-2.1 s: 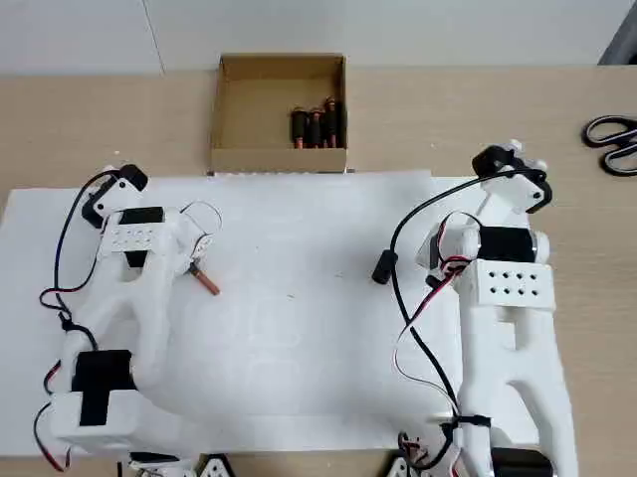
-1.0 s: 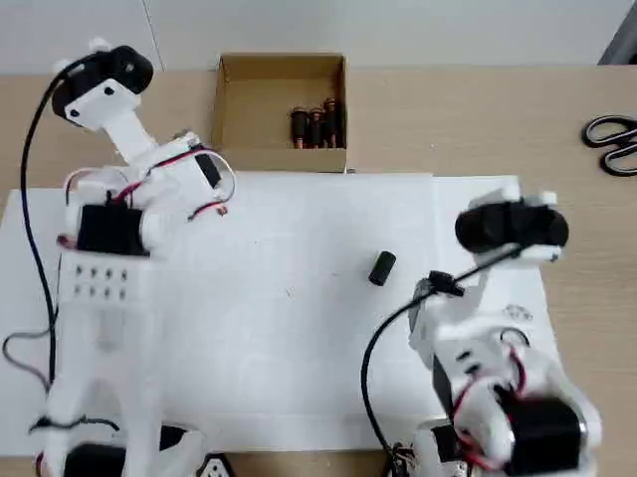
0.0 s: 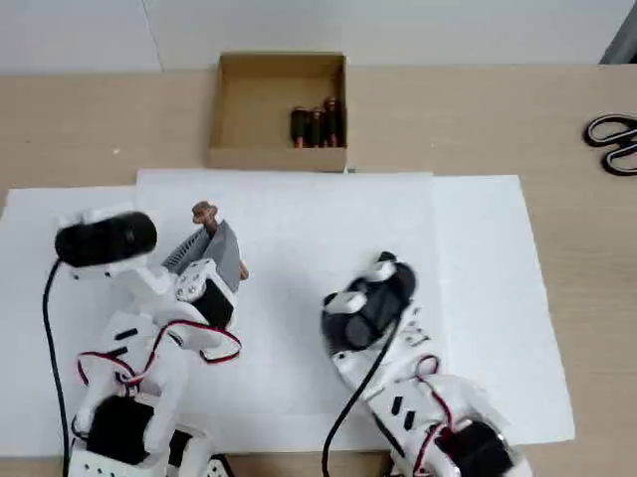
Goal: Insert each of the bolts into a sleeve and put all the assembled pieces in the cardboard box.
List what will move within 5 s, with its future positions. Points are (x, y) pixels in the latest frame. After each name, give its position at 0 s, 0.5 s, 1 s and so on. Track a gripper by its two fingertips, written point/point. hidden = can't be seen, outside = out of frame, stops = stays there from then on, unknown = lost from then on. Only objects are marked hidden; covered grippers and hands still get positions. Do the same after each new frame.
copper bolt: (224, 241) (235, 252) (256, 267) (263, 274) (280, 292) (288, 300) (307, 294) (326, 288) (370, 267) hidden hidden
black sleeve: (337, 311) (300, 326) (296, 320) (294, 316) (302, 313) hidden hidden (328, 283) (368, 252) (360, 193) (326, 118)
left gripper: (206, 228)/(224, 221) (217, 240)/(236, 233) (239, 252)/(259, 247) (245, 260)/(266, 255) (264, 279)/(287, 274) (265, 283)/(288, 278) (244, 270)/(260, 267) (222, 258)/(233, 257) (202, 276)/(210, 274) (191, 285)/(199, 284) (188, 287)/(196, 286)
right gripper: (325, 316)/(349, 303) (287, 332)/(311, 317) (282, 326)/(306, 308) (279, 322)/(304, 303) (287, 317)/(307, 297) (285, 302)/(305, 282) (299, 293)/(321, 273) (312, 283)/(338, 265) (350, 249)/(381, 241) (340, 195)/(371, 187) (309, 125)/(337, 117)

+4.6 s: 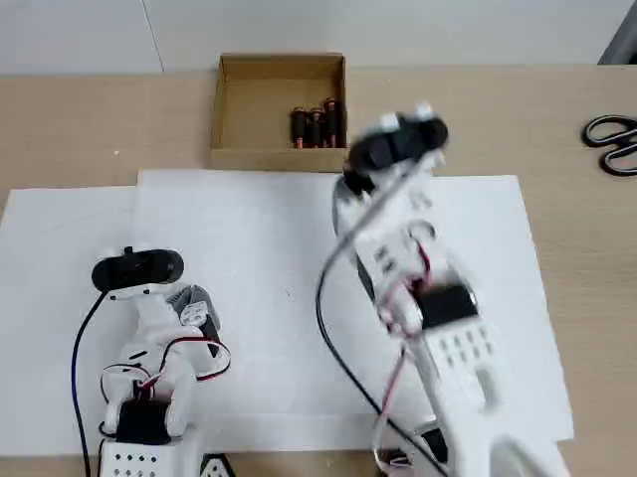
black sleeve: (358, 182) (318, 102) (291, 90) (266, 104) (239, 119) (229, 125) stops
right gripper: (338, 185)/(369, 176) (301, 109)/(329, 102) (279, 97)/(305, 89) (277, 106)/(306, 97) (279, 117)/(312, 107) (283, 133)/(317, 123) (292, 150)/(326, 142) (308, 178)/(342, 173) (324, 210)/(358, 209) (338, 240)/(373, 243) (349, 255)/(387, 262)

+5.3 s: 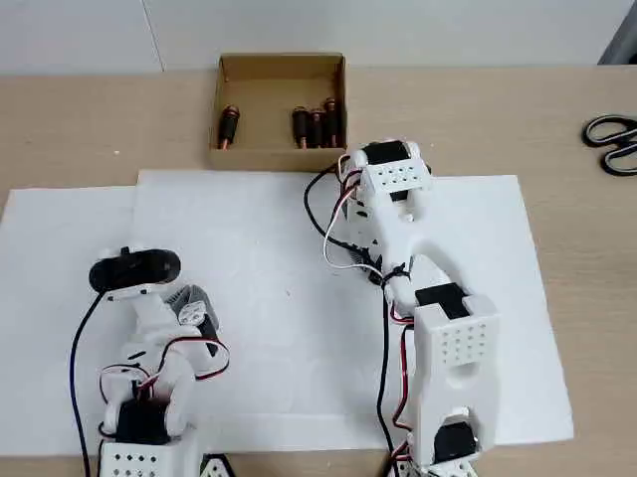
black sleeve: (383, 267) (376, 266) (402, 266) (433, 280) hidden hidden hidden hidden hidden hidden hidden
copper bolt: hidden hidden hidden hidden (143, 301) (143, 301) (143, 301) (143, 301) (143, 301) (143, 301) (130, 308)
left gripper: (188, 287)/(196, 286) (188, 287)/(196, 286) (176, 263)/(185, 262) (146, 246)/(155, 244) (113, 261)/(124, 258) (122, 292)/(138, 289) (128, 303)/(155, 298) (122, 304)/(157, 295) (121, 317)/(156, 307) (123, 317)/(154, 308) (123, 314)/(136, 312)
right gripper: (357, 264)/(395, 273) (363, 263)/(388, 270) (388, 259)/(415, 269) (419, 270)/(446, 283) (451, 297)/(474, 311) (451, 316)/(474, 333) (451, 323)/(473, 340) stops

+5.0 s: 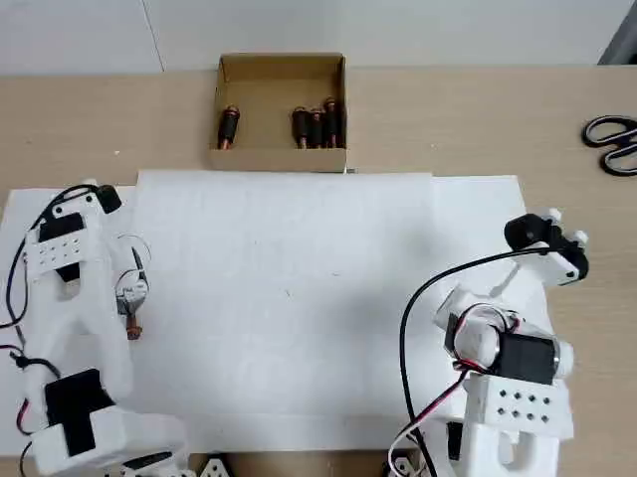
copper bolt: (130, 308) (130, 308) (129, 308) (128, 308) (128, 308) (128, 308) (128, 308) (129, 307) (130, 306) (134, 293) (140, 274)
left gripper: (123, 314)/(136, 312) (122, 311)/(135, 308) (121, 312)/(135, 309) (119, 315)/(134, 311) (119, 316)/(143, 311) (117, 311)/(157, 302) (114, 319)/(153, 311) (114, 323)/(148, 316) (121, 321)/(143, 317) (131, 307)/(145, 301) (144, 285)/(153, 275)

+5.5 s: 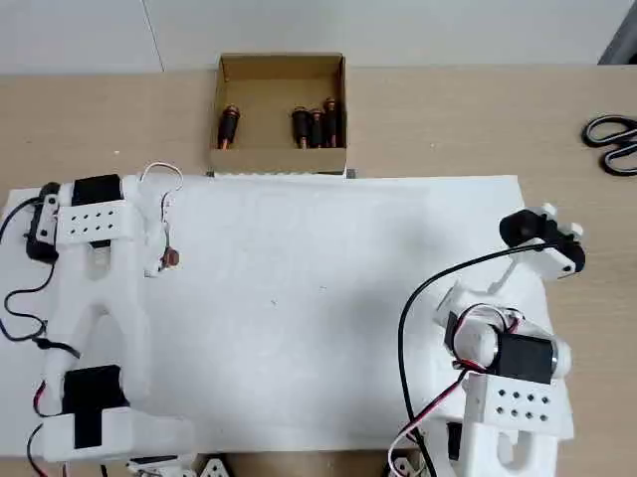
copper bolt: (146, 254) (152, 261) (159, 268) (162, 272) (162, 272) (162, 272) (162, 272) (162, 272) (163, 267) (166, 262) (175, 258)
left gripper: (157, 262)/(161, 248) (136, 260)/(159, 238) (115, 258)/(157, 228) (112, 259)/(152, 224) (135, 267)/(141, 229) (161, 274)/(157, 239) (170, 276)/(168, 245) (174, 285)/(174, 254) (179, 288)/(178, 261) (180, 274)/(180, 256) (187, 264)/(187, 251)

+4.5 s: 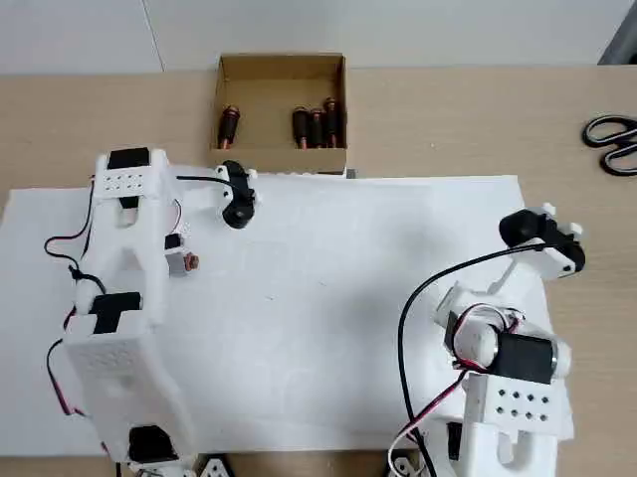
black sleeve: hidden hidden hidden hidden hidden hidden hidden (462, 305) (431, 300) (351, 289) (317, 295)
copper bolt: (166, 262) (175, 258) (178, 256) (178, 255) (180, 255) (184, 246) (187, 240) hidden (212, 193) (240, 217) (254, 238)
left gripper: (180, 274)/(180, 256) (187, 264)/(187, 251) (190, 259)/(190, 248) (186, 261)/(186, 248) (190, 265)/(190, 249) (195, 255)/(195, 240) (199, 225)/(202, 212) (203, 186)/(215, 180) (195, 178)/(219, 178) (216, 197)/(241, 192) (229, 220)/(254, 212)
right gripper: (451, 319)/(473, 336) (451, 319)/(473, 336) (450, 322)/(472, 339) (450, 323)/(472, 340) (450, 323)/(472, 340) (452, 318)/(474, 334) (449, 306)/(475, 319) (444, 299)/(475, 307) (411, 294)/(444, 293) (331, 291)/(363, 279) (298, 298)/(330, 282)

